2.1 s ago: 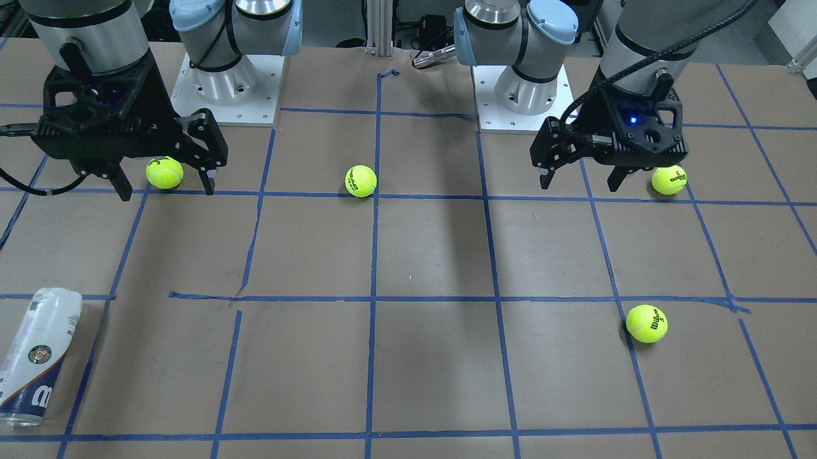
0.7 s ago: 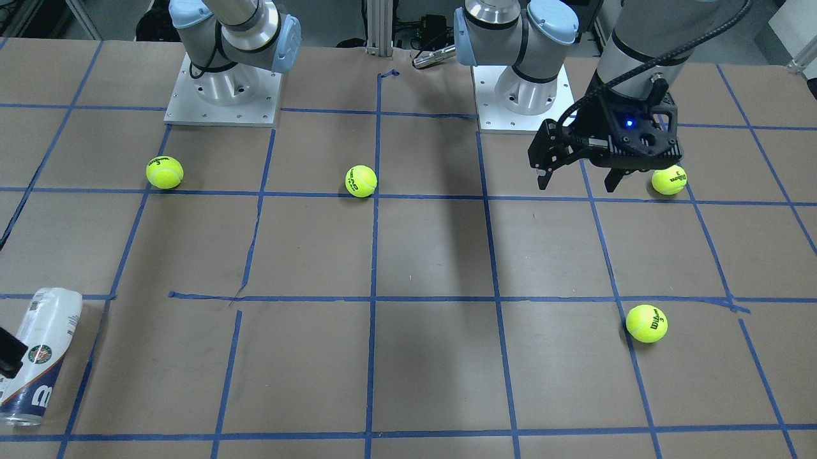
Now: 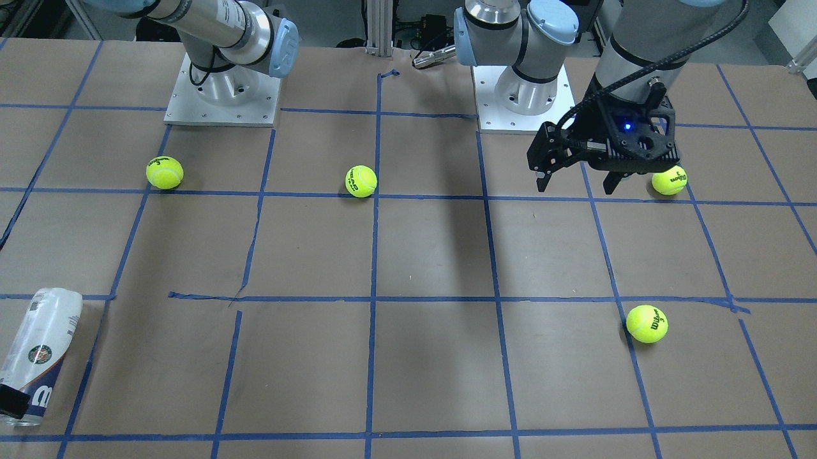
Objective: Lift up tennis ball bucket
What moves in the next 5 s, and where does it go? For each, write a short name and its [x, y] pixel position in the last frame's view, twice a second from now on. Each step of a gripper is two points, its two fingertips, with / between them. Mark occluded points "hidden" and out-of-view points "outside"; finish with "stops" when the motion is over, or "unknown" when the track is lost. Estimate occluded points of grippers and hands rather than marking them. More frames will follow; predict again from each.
clear tennis ball can with white and blue label: [38, 356] [35, 358] [32, 359] [53, 357] [155, 340] [257, 323] [343, 301] [379, 293] [390, 294] [400, 294] [400, 292]
robot's left gripper: [603, 190]/[542, 189] [603, 190]/[542, 188] [604, 190]/[543, 189] [605, 193]/[544, 192] [609, 194]/[549, 193] [609, 197]/[550, 194] [650, 213]/[593, 215] [686, 218]/[637, 224] [682, 221]/[635, 228] [679, 225]/[633, 232] [670, 230]/[625, 237]
robot's right gripper: [30, 412]/outside [48, 407]/outside [53, 406]/[4, 407] [46, 409]/outside [150, 387]/[100, 409] [310, 333]/[283, 370] [393, 289]/[393, 324] [438, 263]/[443, 293] [441, 260]/[446, 295] [424, 259]/[424, 305] [329, 235]/[299, 285]

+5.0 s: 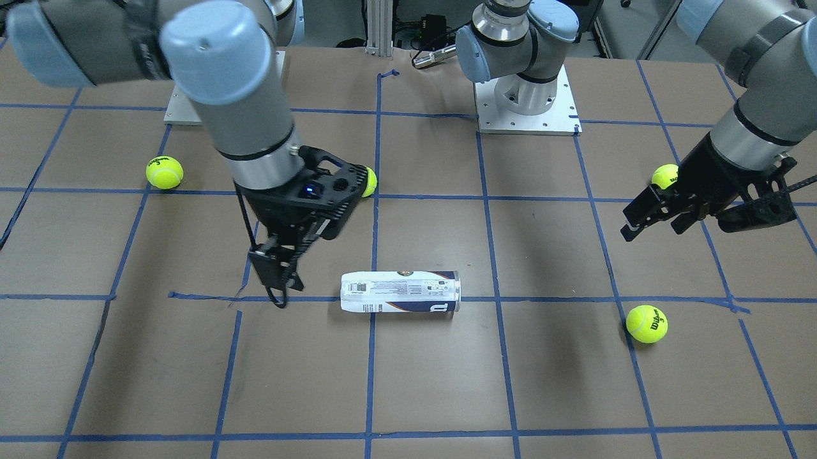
clear tennis ball can with white and blue label: [400, 292] [400, 292] [400, 292] [400, 292] [400, 292] [400, 292] [403, 300] [423, 304] [476, 302] [528, 300] [493, 325]
robot's left gripper: [671, 230]/[625, 237] [616, 254]/[576, 256] [537, 282]/[502, 280] [482, 280]/[451, 279] [461, 277]/[431, 276] [448, 280]/[417, 276] [436, 282]/[413, 282] [467, 300]/[458, 302] [525, 285]/[522, 286] [532, 290]/[528, 291] [480, 312]/[477, 313]
robot's right gripper: [332, 236]/[302, 286] [232, 208]/[173, 249] [205, 173]/[130, 193] [209, 143]/[135, 148] stops

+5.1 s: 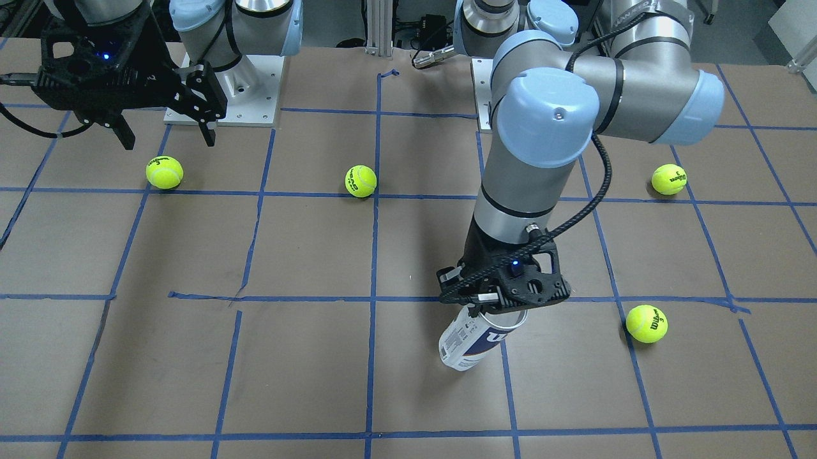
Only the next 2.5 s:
clear tennis ball can with white and blue label: [480, 333] [472, 331] [464, 329] stops
robot's left gripper: [470, 310]/[466, 311] [453, 312]/[450, 312] [456, 303]/[427, 305] [516, 245]/[448, 250] [624, 197]/[556, 201] [632, 186]/[570, 189]

